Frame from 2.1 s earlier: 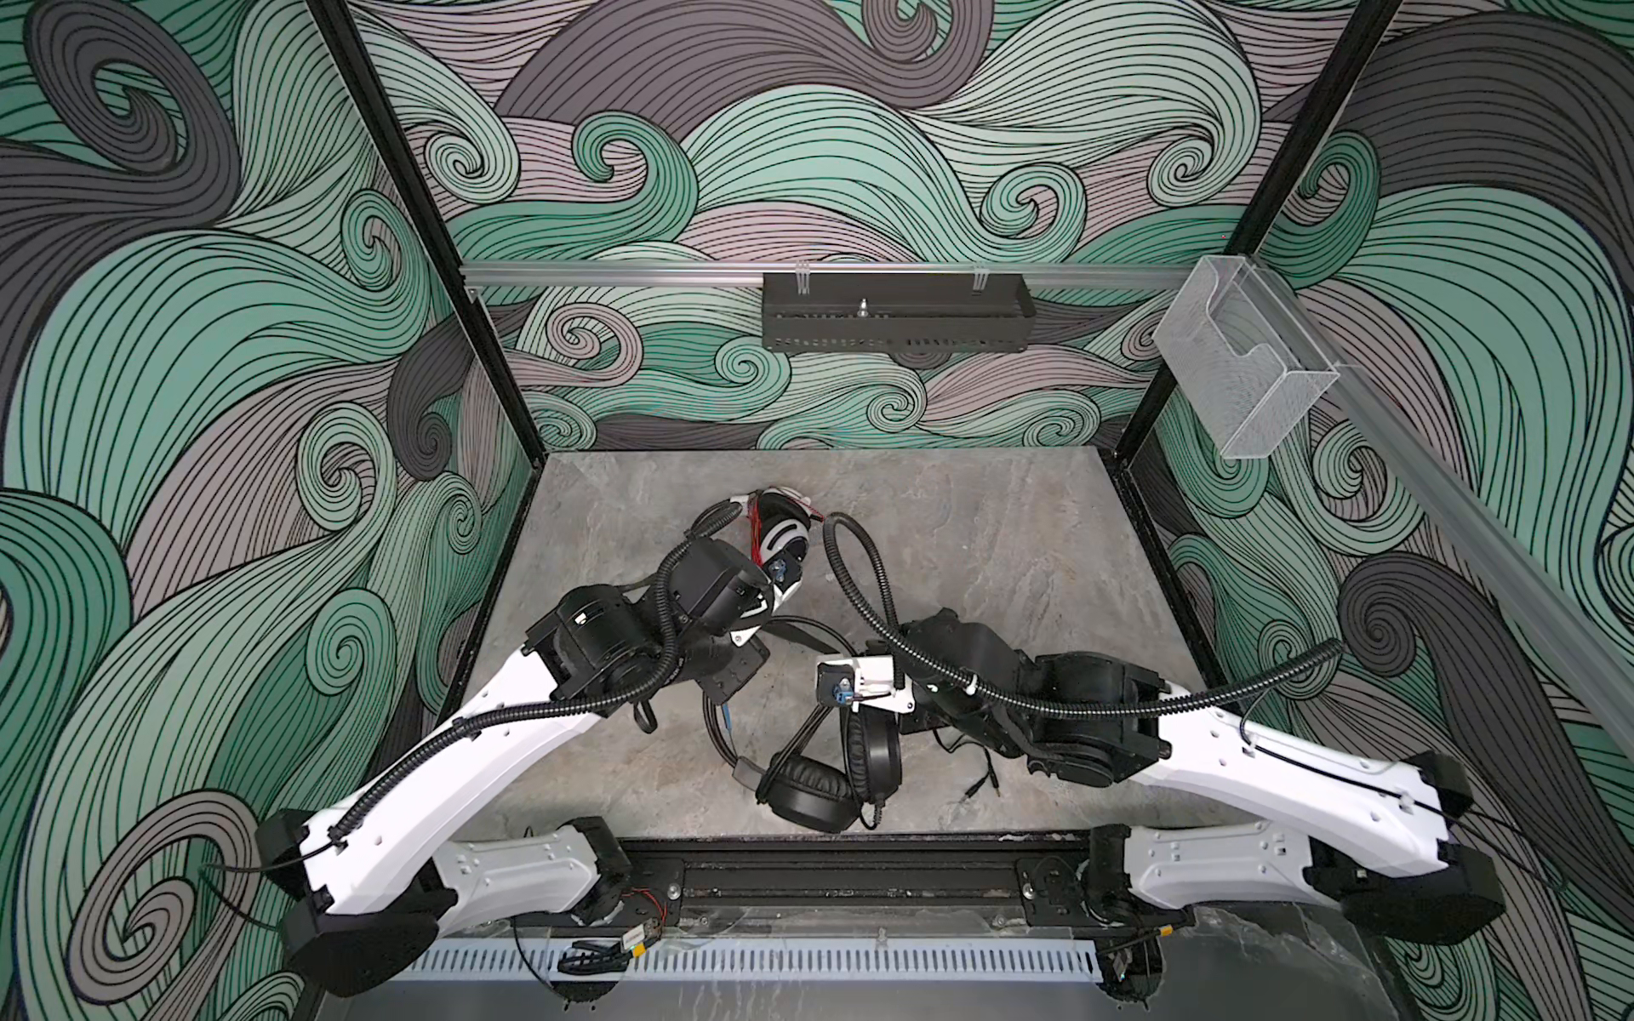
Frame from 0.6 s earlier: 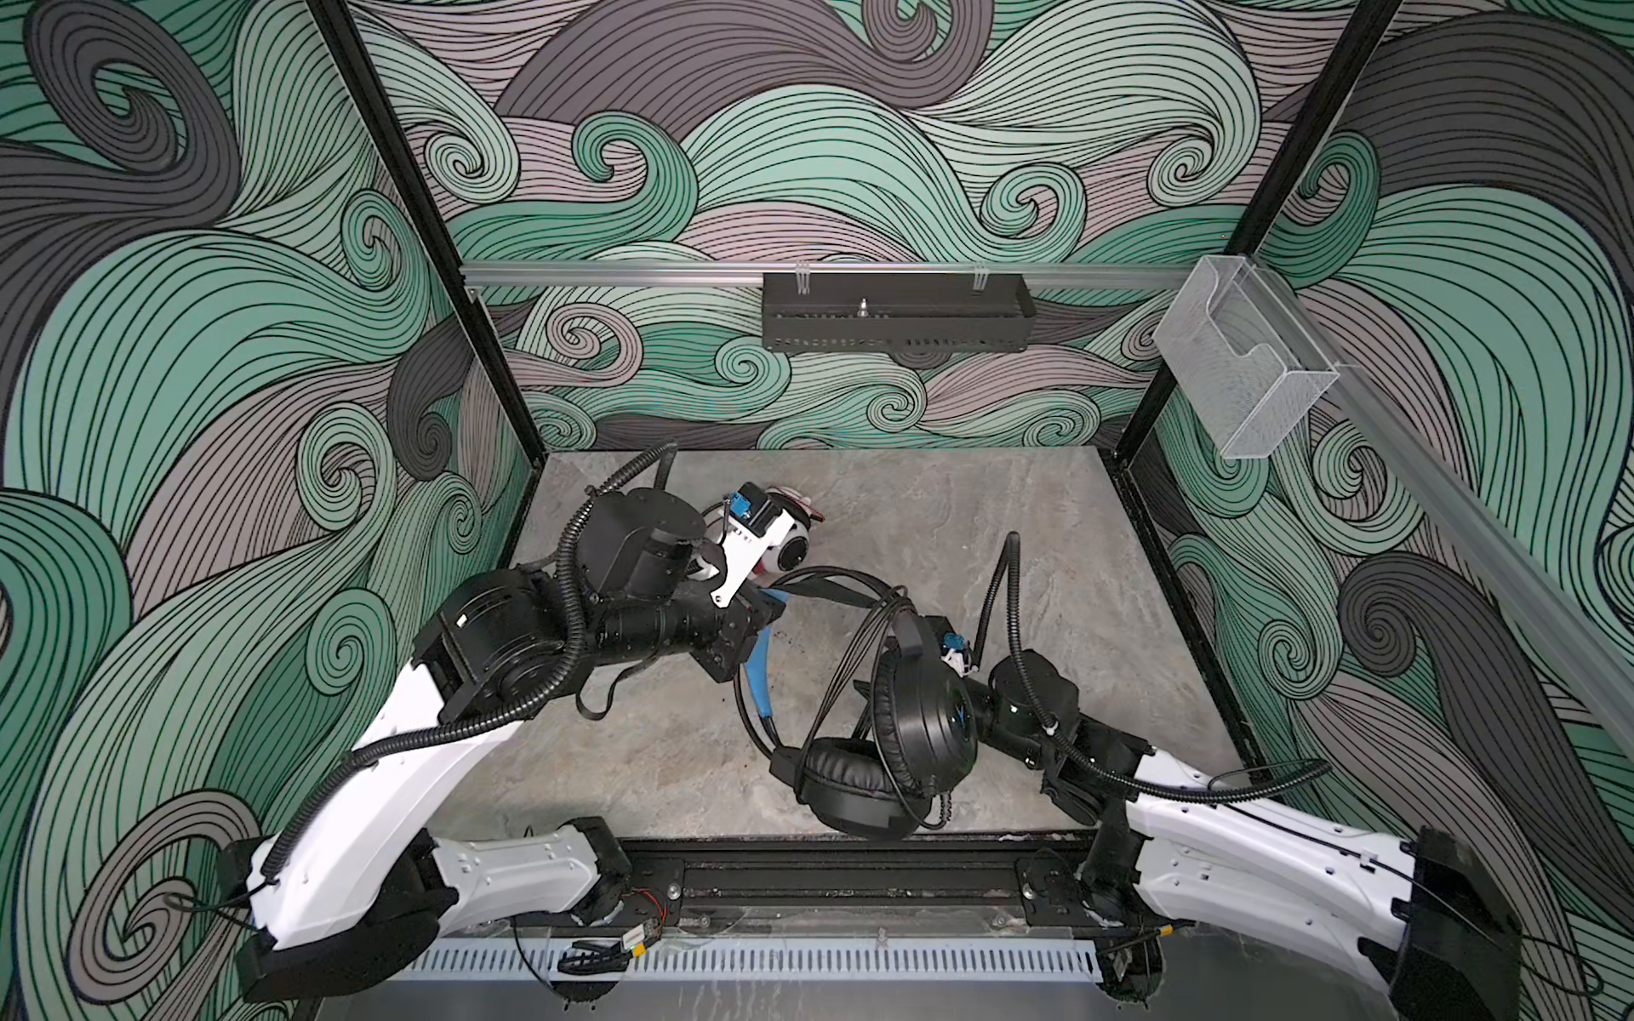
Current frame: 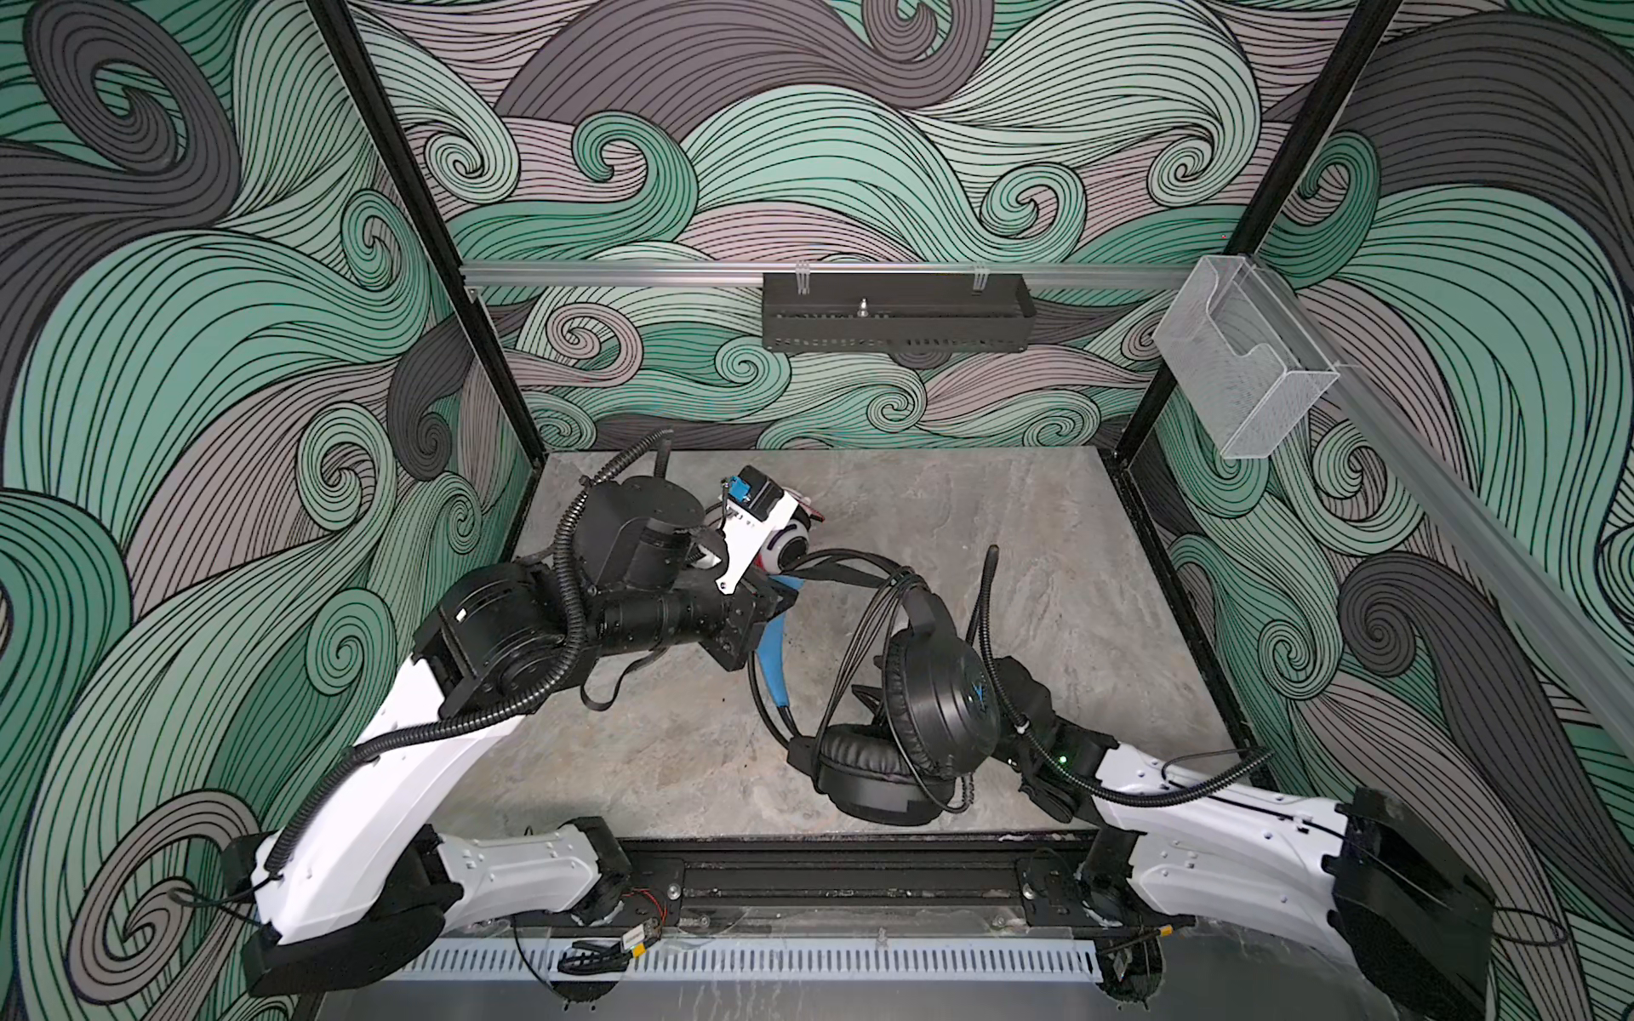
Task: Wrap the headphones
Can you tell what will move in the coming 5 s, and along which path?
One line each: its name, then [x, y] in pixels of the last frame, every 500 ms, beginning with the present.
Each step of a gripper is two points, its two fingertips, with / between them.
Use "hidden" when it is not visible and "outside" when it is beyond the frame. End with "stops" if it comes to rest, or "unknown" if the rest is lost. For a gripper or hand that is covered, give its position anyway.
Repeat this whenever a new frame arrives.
black headphones with blue headband padding: [881, 692] [879, 652] [868, 598] [843, 527] [816, 495] [808, 574] [814, 664] [822, 718] stops
robot's left gripper: [793, 596]/[795, 597] [784, 577]/[785, 578] [778, 559]/[780, 560] [734, 505]/[737, 504] [705, 481]/[708, 480] [704, 552]/[706, 552] [742, 595]/[744, 597] [758, 646]/[759, 648] stops
robot's right gripper: [853, 688]/[873, 662] [863, 683]/[870, 674] [880, 682]/[882, 679] [899, 680]/[901, 678] [872, 701]/[874, 698] [824, 722]/[825, 718] [859, 681]/[860, 677] [867, 686]/[867, 682] [869, 680]/[868, 676] [859, 663]/[858, 659] [871, 661]/[870, 657]

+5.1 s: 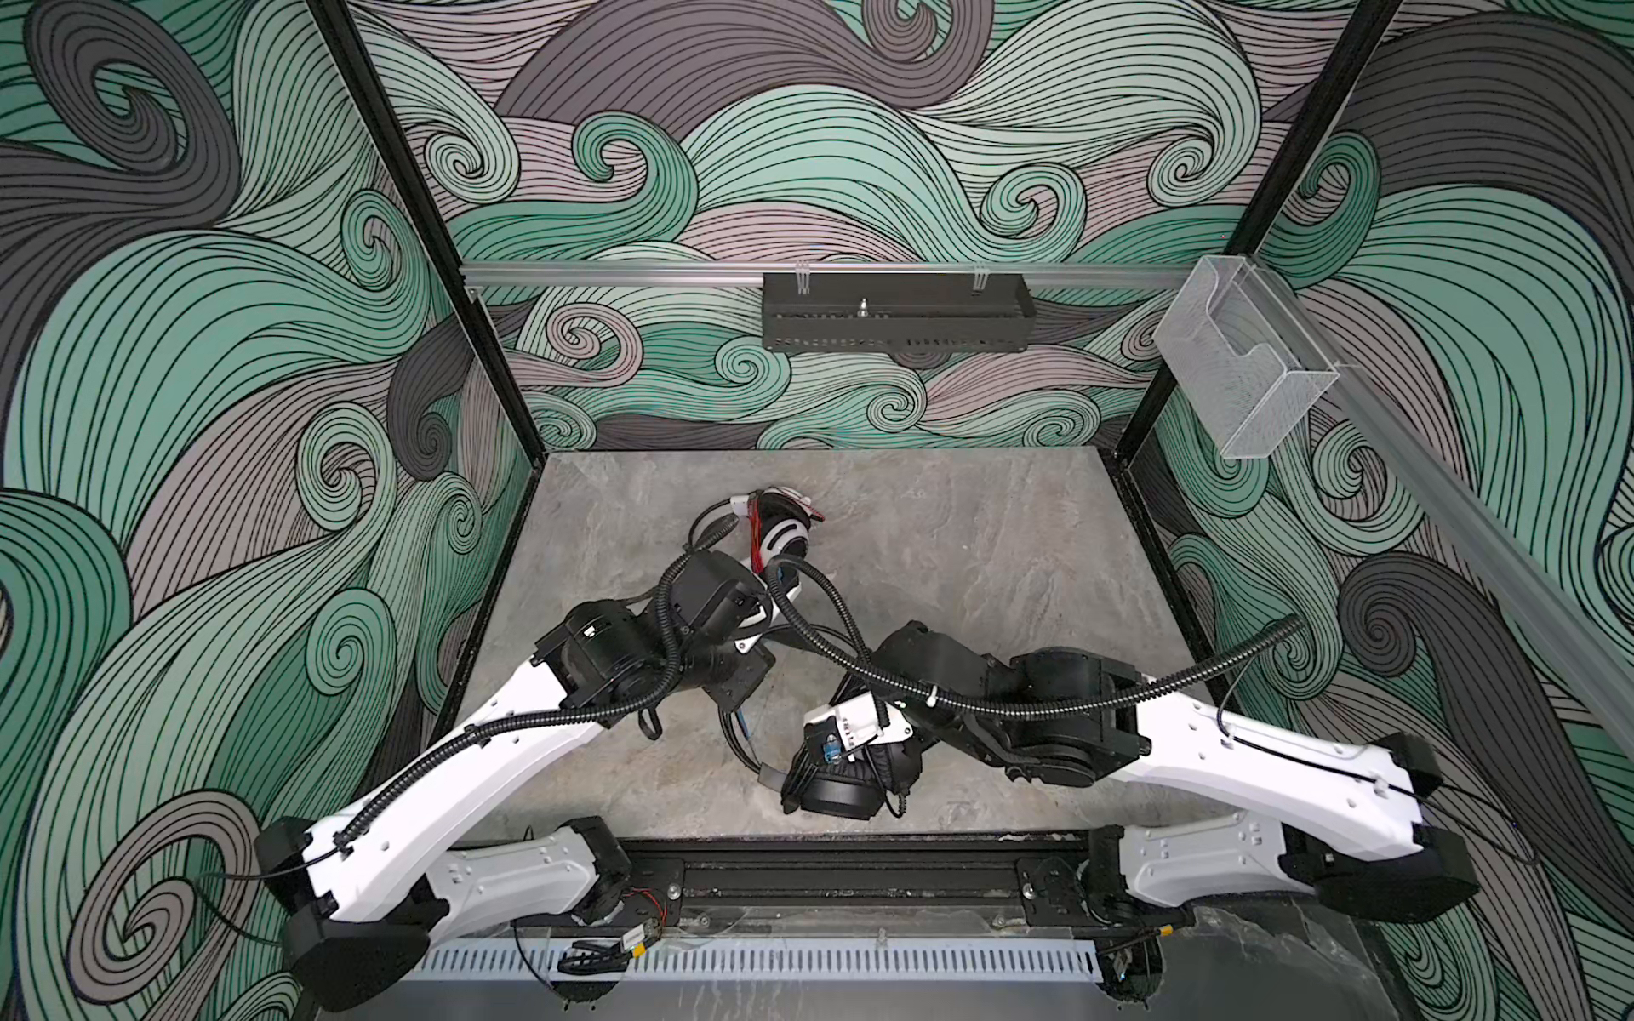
black headphones with blue headband padding: [822, 727] [814, 758] [820, 758] [840, 727] [857, 687] [862, 669] [872, 656] [881, 649] [885, 646] [888, 643] [894, 636]
robot's left gripper: [756, 653]/[758, 654] [756, 672]/[758, 674] [759, 673]/[761, 674] [765, 659]/[767, 661] [777, 632]/[779, 633] [764, 607]/[766, 608] [775, 602]/[777, 603] [784, 593]/[786, 594] [790, 590]/[792, 591] stops
robot's right gripper: [869, 669]/[867, 663] [882, 690]/[880, 678] [906, 683]/[910, 650] [939, 661]/[967, 612] [935, 695]/[972, 661] [887, 678]/[917, 640] [855, 644]/[882, 605] [852, 663]/[872, 633] [851, 683]/[873, 655] [839, 708]/[856, 680] [831, 724]/[846, 695]

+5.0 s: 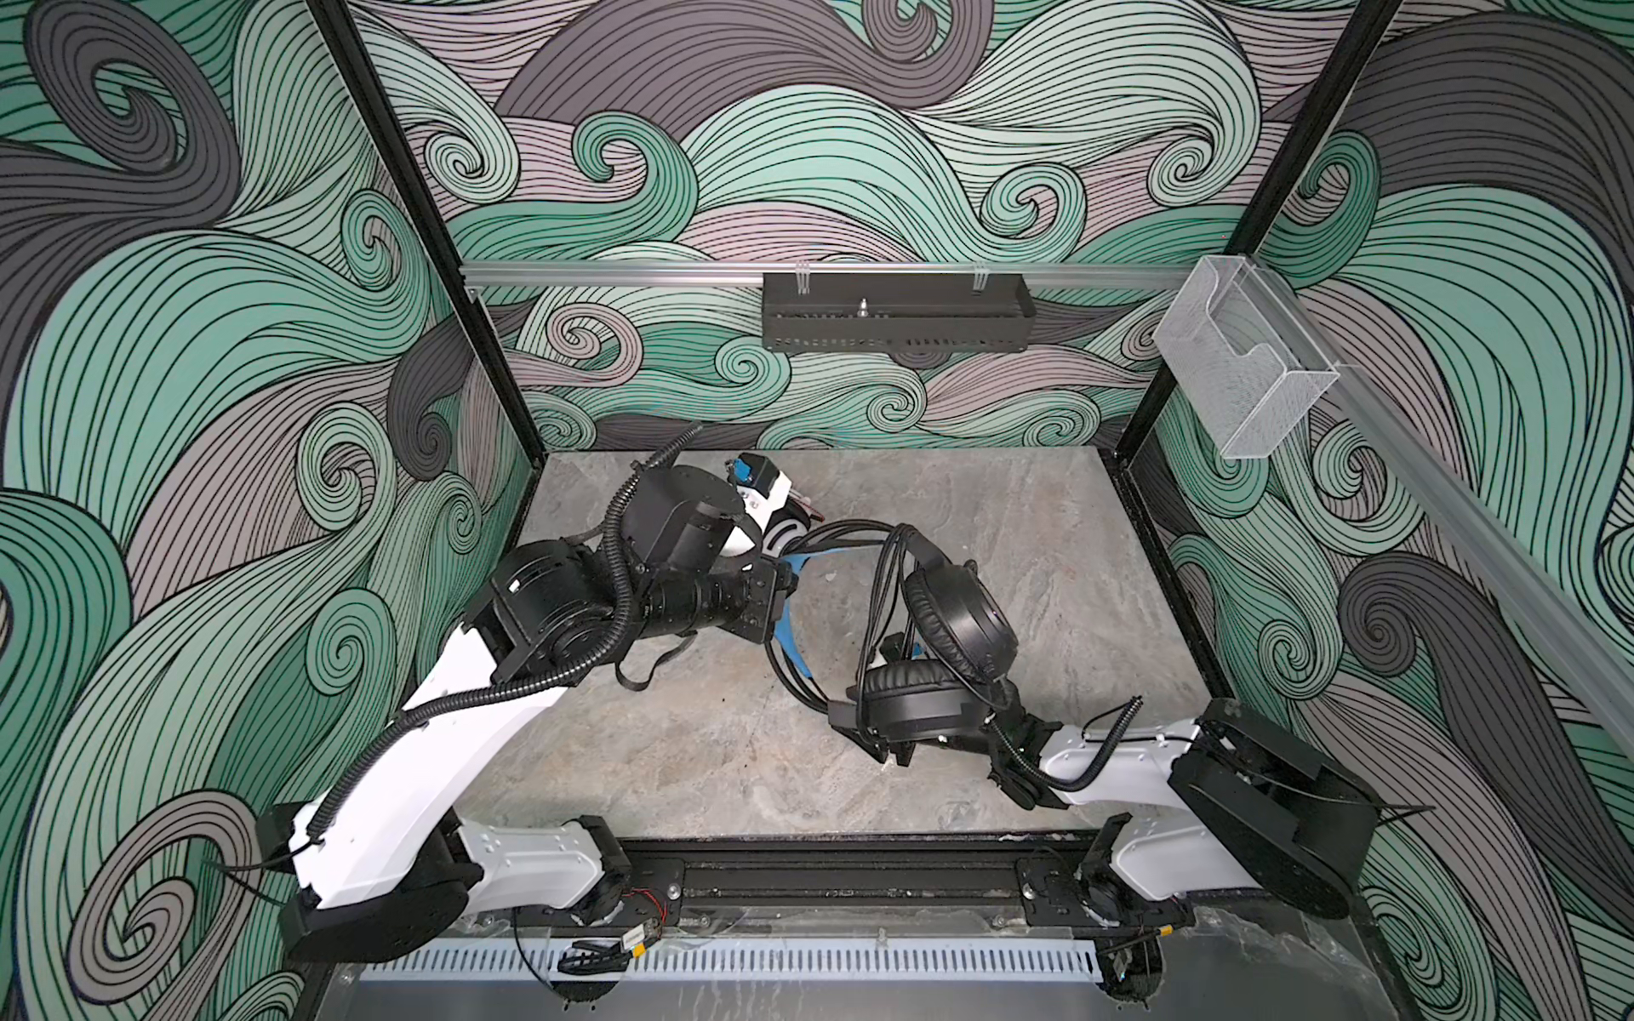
black headphones with blue headband padding: [894, 636] [894, 623] [875, 581] [856, 539] [832, 554] [824, 627] [831, 692] [855, 717] [860, 717] [861, 722] [855, 743]
robot's left gripper: [793, 584]/[795, 584] [789, 578]/[792, 579] [775, 563]/[777, 563] [746, 534]/[748, 533] [722, 534]/[724, 534] [753, 585]/[755, 586] [765, 643]/[766, 645] [793, 657]/[794, 659] [791, 659]/[792, 660] [793, 659]/[795, 661] [791, 675]/[792, 676]
robot's right gripper: [831, 724]/[846, 695] [843, 715]/[847, 707] [858, 717]/[859, 716] [887, 741]/[888, 739] [880, 755]/[882, 753] [893, 743]/[893, 739] [876, 710]/[876, 707] [876, 684]/[875, 682] [881, 653]/[881, 651] [890, 660]/[889, 655] [898, 669]/[898, 658]

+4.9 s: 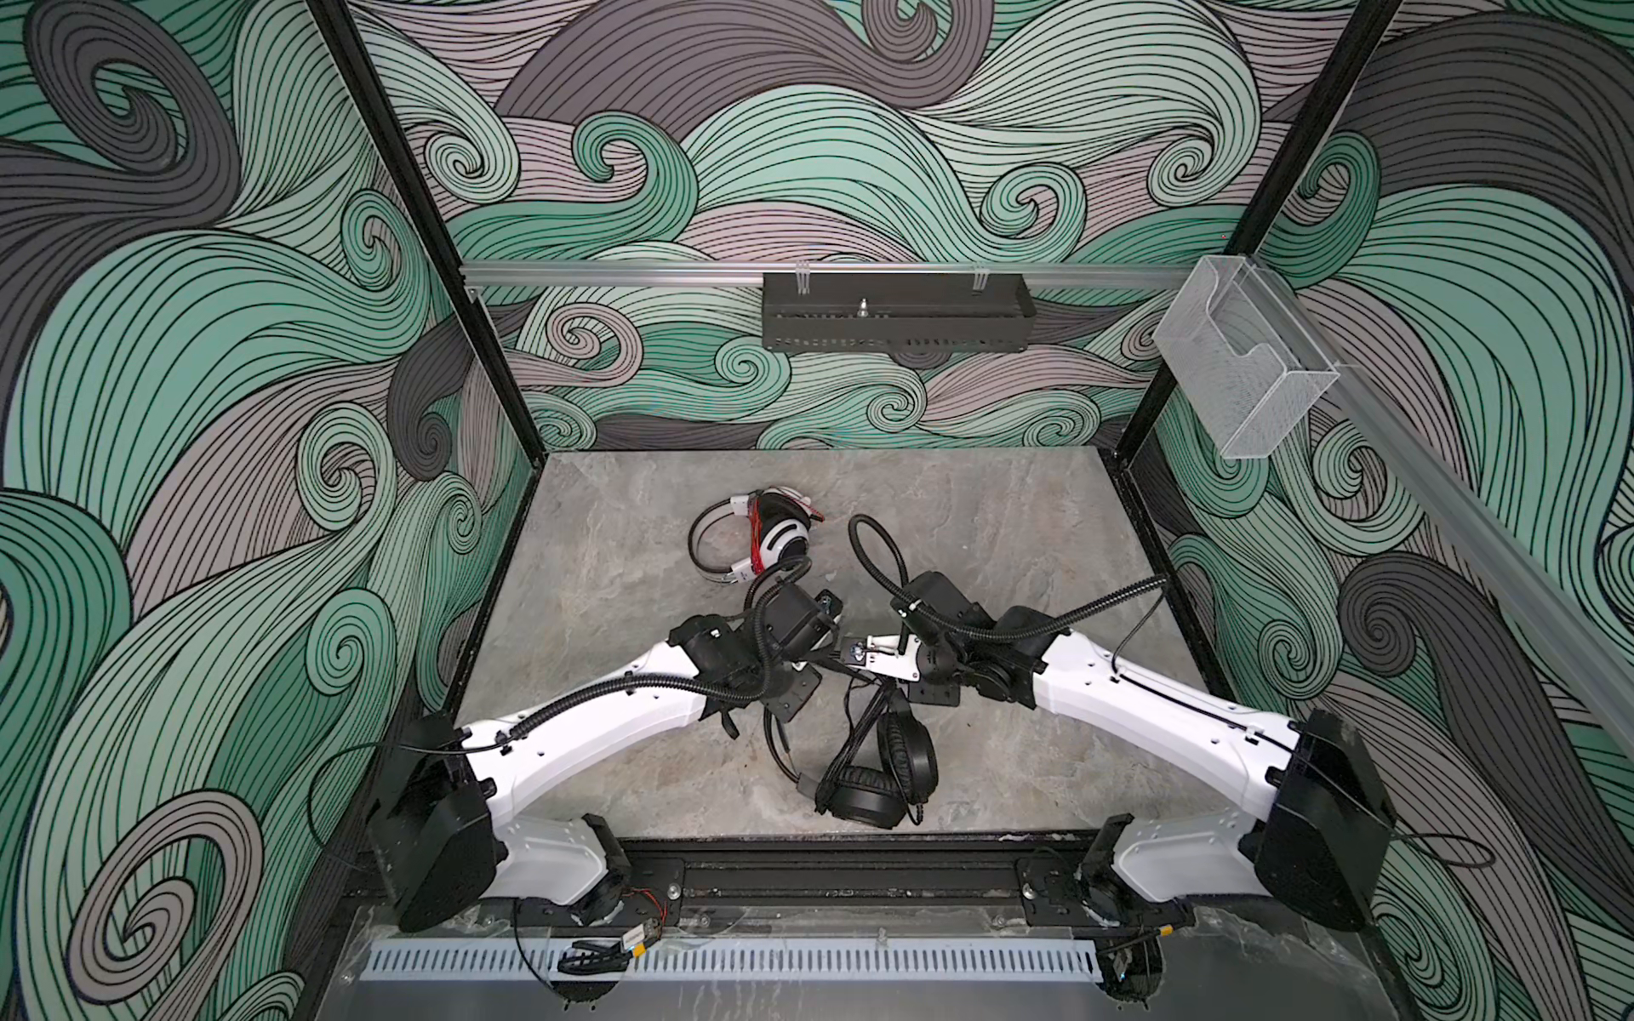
black headphones with blue headband padding: [855, 743] [853, 743] [872, 700] [894, 637] [910, 580] [910, 569] [906, 562] stops
robot's left gripper: [791, 675]/[792, 676] [789, 676]/[791, 678] [792, 668]/[794, 669] [821, 594]/[823, 594] [845, 550]/[847, 551] [844, 544]/[846, 545] [838, 542]/[847, 543] [830, 529]/[863, 535] [857, 552]/[903, 569] [614, 664]/[688, 654] [549, 670]/[627, 653]
robot's right gripper: [902, 668]/[902, 656] [897, 668]/[899, 652] [919, 647]/[939, 614] [983, 590]/[1052, 561] [997, 631]/[1064, 602] [994, 639]/[1060, 607] [990, 642]/[1055, 608] [992, 642]/[1057, 607] [1006, 652]/[1077, 631] [1016, 653]/[1086, 647] [1022, 617]/[1091, 619]

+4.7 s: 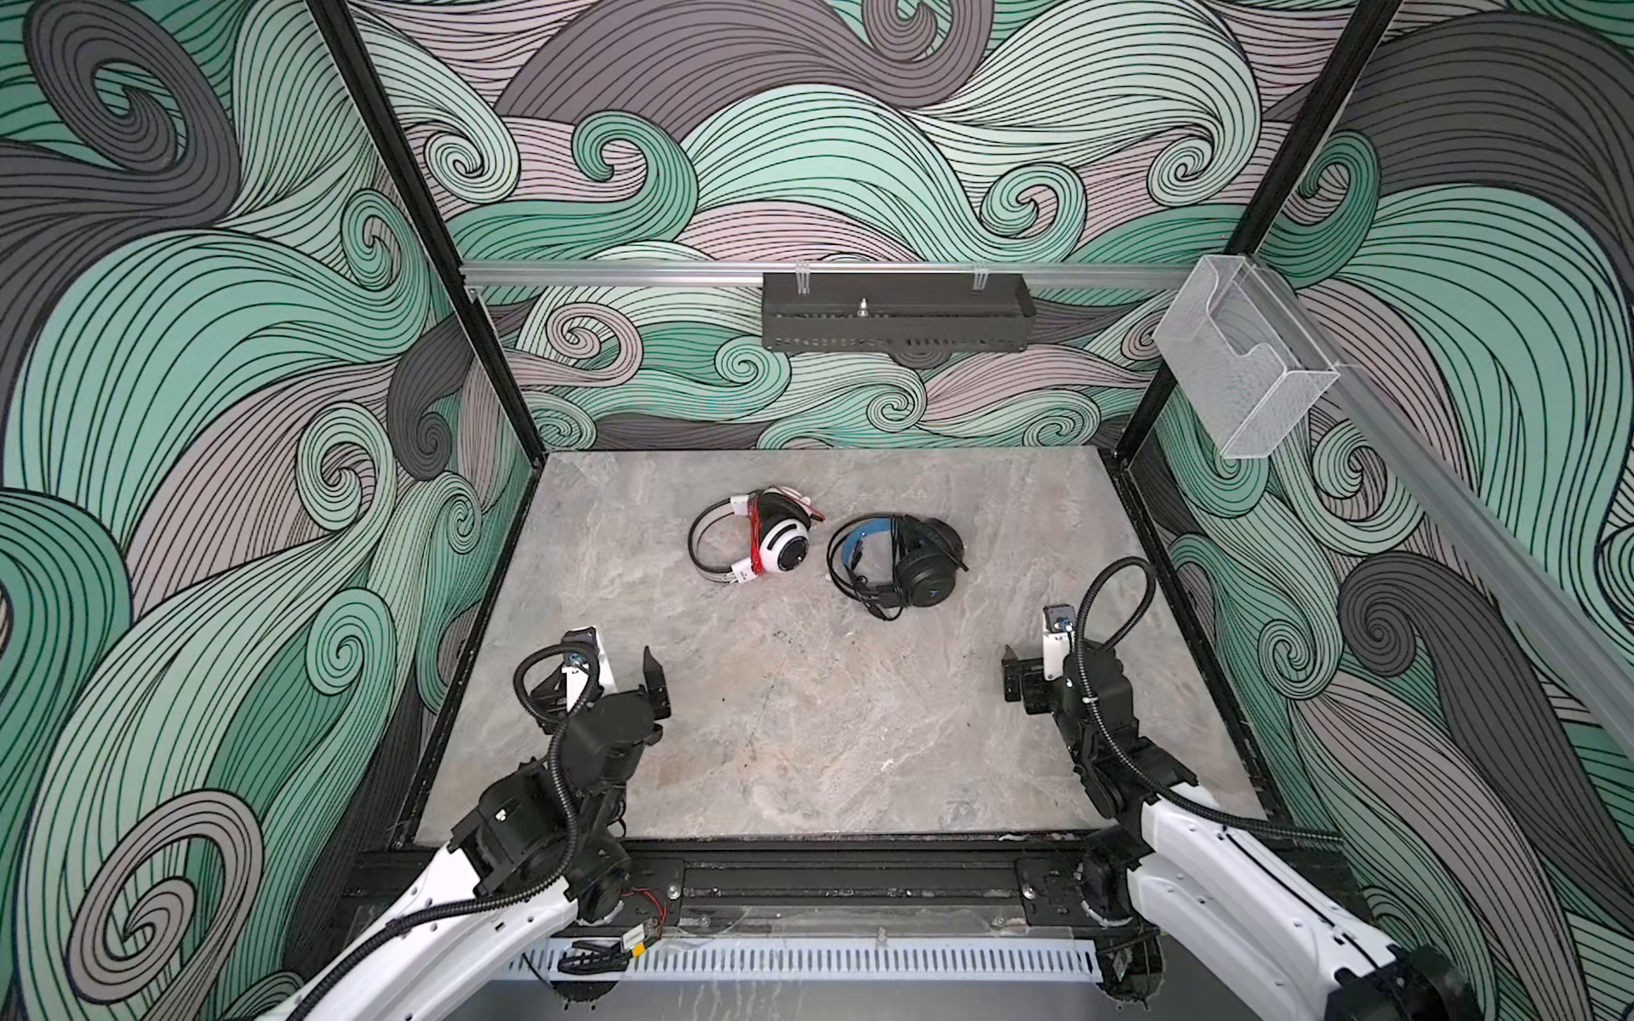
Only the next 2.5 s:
robot's left gripper: [569, 665]/[647, 651] [554, 662]/[631, 649] [589, 641]/[655, 637] [590, 602]/[653, 597] [583, 594]/[644, 583] unknown
robot's right gripper: [1009, 648]/[1076, 640] [1029, 616]/[1098, 620] [1024, 592]/[1088, 597] stops

